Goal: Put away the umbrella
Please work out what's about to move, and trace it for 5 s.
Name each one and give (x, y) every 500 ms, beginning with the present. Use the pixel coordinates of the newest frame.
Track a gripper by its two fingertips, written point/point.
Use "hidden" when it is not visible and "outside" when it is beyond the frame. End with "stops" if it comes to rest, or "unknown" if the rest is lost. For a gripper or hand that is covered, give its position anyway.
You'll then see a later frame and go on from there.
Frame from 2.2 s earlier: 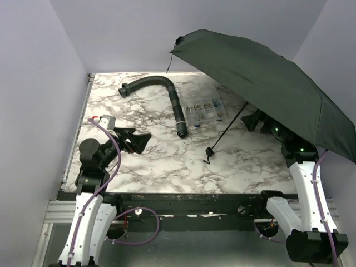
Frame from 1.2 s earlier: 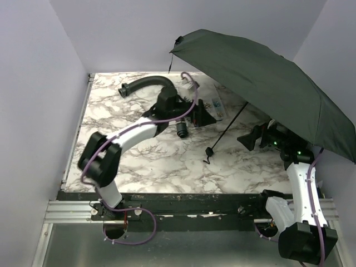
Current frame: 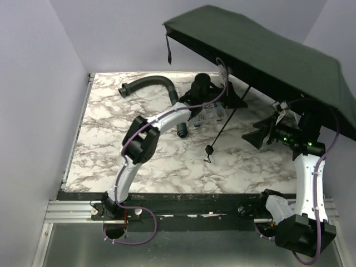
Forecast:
dark green folding umbrella: (264, 71) (218, 62) (221, 45) (222, 48) (222, 52) (221, 58) (219, 70) (216, 83) (211, 89) (215, 101) (215, 113)
robot's left gripper: (246, 104)/(247, 104) (231, 70)/(231, 70) (227, 86)/(227, 86) (232, 88)/(232, 88) (231, 94)/(232, 94) (214, 84)/(218, 89) (223, 75)/(224, 77) (225, 78)/(225, 78) (217, 82)/(218, 82) (221, 87)/(222, 87) (215, 87)/(215, 87)
robot's right gripper: (243, 135)/(254, 124) (231, 124)/(234, 111) (216, 119)/(215, 109) (213, 119)/(212, 117) (213, 122)/(213, 121) (215, 128)/(215, 127) (217, 132)/(217, 131) (219, 132)/(216, 127) (214, 115)/(213, 103) (206, 127)/(202, 114) (202, 116)/(202, 110)

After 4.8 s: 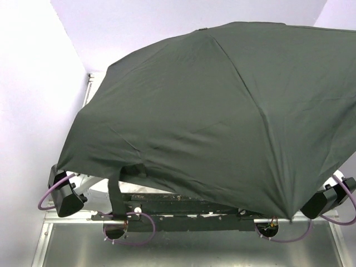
dark green folding umbrella: (217, 113) (213, 113) (209, 125) (219, 132) (217, 133) (214, 131) (217, 125) (219, 123) (220, 121) (220, 115) (219, 110)
robot's left gripper: (218, 89)/(218, 89) (211, 89)/(211, 89) (208, 89)/(208, 89) (217, 93)/(217, 93) (218, 95)/(218, 96) (219, 94)/(219, 96) (206, 81)/(202, 91) (202, 81)/(203, 90) (203, 66)/(204, 72) (200, 58)/(203, 59) (202, 54)/(205, 54)
robot's right gripper: (205, 124)/(202, 112) (201, 117)/(200, 113) (207, 126)/(201, 119) (208, 126)/(202, 118) (208, 124)/(202, 117) (206, 118)/(205, 116) (206, 116)/(205, 115) (209, 118)/(208, 116) (209, 118)/(208, 117) (208, 114)/(208, 113) (208, 114)/(208, 113)

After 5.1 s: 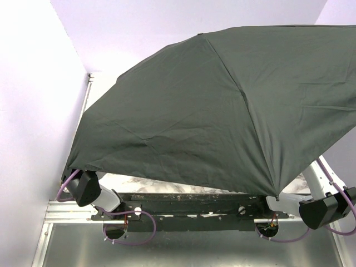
dark green folding umbrella: (219, 109) (219, 108) (220, 111) (217, 106) (199, 85) (198, 87) (204, 90) (208, 86) (210, 84) (213, 82) (213, 83)
robot's left gripper: (203, 54)/(205, 54) (205, 55)/(207, 55) (211, 59)/(211, 59) (211, 76)/(212, 76) (218, 85)/(219, 85) (221, 90)/(221, 90) (230, 127)/(234, 126) (214, 110)/(221, 107) (217, 97)/(224, 95) (226, 93)/(230, 92) (228, 95)/(230, 95)
robot's right gripper: (208, 114)/(208, 113) (208, 114)/(208, 113) (209, 112)/(209, 111) (213, 111)/(213, 110) (215, 110)/(215, 109) (218, 112)/(218, 112) (220, 110)/(220, 109) (220, 113)/(220, 112) stops

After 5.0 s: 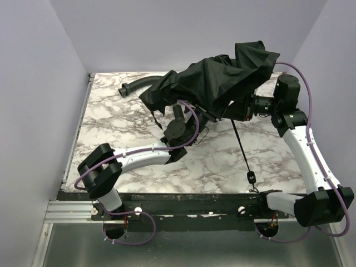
dark green folding umbrella: (213, 83) (192, 74) (183, 69) (202, 80) (212, 74) (231, 55) (246, 49) (250, 48) stops
robot's left gripper: (228, 95)/(230, 95) (200, 76)/(202, 76) (195, 70)/(197, 70) (221, 101)/(223, 101) (224, 132)/(231, 139) (178, 145)/(188, 151) (178, 115)/(190, 111) (183, 107)/(192, 103) (188, 114)/(195, 112) (184, 117)/(191, 115) (181, 117)/(189, 116)
robot's right gripper: (220, 114)/(220, 113) (222, 136)/(221, 128) (221, 137)/(221, 137) (217, 109)/(217, 108) (229, 88)/(229, 88) (243, 74)/(243, 74) (255, 72)/(255, 72) (259, 70)/(259, 70) (258, 71)/(258, 70) stops

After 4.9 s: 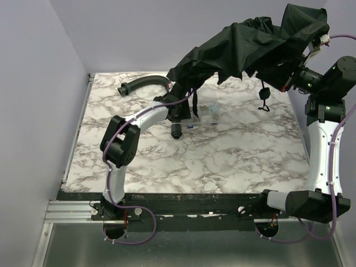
dark green folding umbrella: (250, 48) (250, 48) (251, 48) (251, 49) (252, 50) (253, 50) (253, 50) (254, 52) (255, 55) (250, 65) (214, 92)
curved black corrugated hose: (156, 99) (156, 99) (154, 99) (154, 99) (154, 99) (154, 99) (154, 99) (151, 99) (146, 98) stops
clear plastic box of screws: (199, 110) (199, 110) (200, 110) (212, 119) (243, 130) (259, 130) (261, 130) stops
robot's left gripper: (181, 119)/(189, 117) (180, 115)/(187, 114) (179, 121)/(183, 121) (188, 125)/(188, 125) (225, 139)/(225, 139) (242, 138)/(244, 138) (222, 130)/(229, 128) (185, 133)/(192, 131) (147, 132)/(154, 128) (131, 116)/(137, 110) (131, 115)/(141, 113)
robot's right gripper: (258, 73)/(258, 72) (258, 73)/(258, 73) (259, 74)/(259, 73) (259, 74)/(259, 74) (260, 75)/(260, 75) (260, 75)/(260, 75) (261, 75)/(262, 75) (262, 76)/(262, 75) (262, 78)/(262, 78) (258, 86)/(258, 86) (223, 102)/(223, 101)

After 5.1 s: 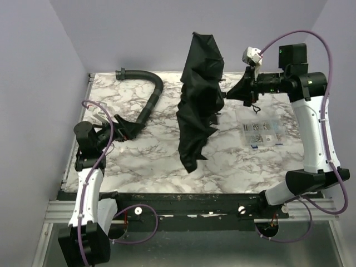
dark green folding umbrella: (201, 101) (206, 80) (214, 82) (222, 86) (223, 89) (224, 89) (224, 95) (223, 103) (218, 108) (206, 117) (196, 130)
robot's left gripper: (134, 124)/(144, 124) (161, 141)/(168, 153) (179, 146)/(184, 161) (179, 138)/(185, 156) (187, 150)/(188, 166) (191, 155)/(191, 160) (182, 136)/(182, 136) (178, 151)/(178, 151) (175, 132)/(175, 132) (180, 114)/(180, 114) (169, 119)/(169, 119)
robot's right gripper: (227, 95)/(227, 94) (234, 82)/(234, 81) (243, 70)/(243, 70) (249, 78)/(249, 77) (251, 82)/(251, 82) (251, 83)/(251, 82) (251, 91)/(251, 90) (251, 92)/(251, 91) (249, 100)/(248, 99) (232, 112)/(232, 112) (223, 124)/(223, 123)

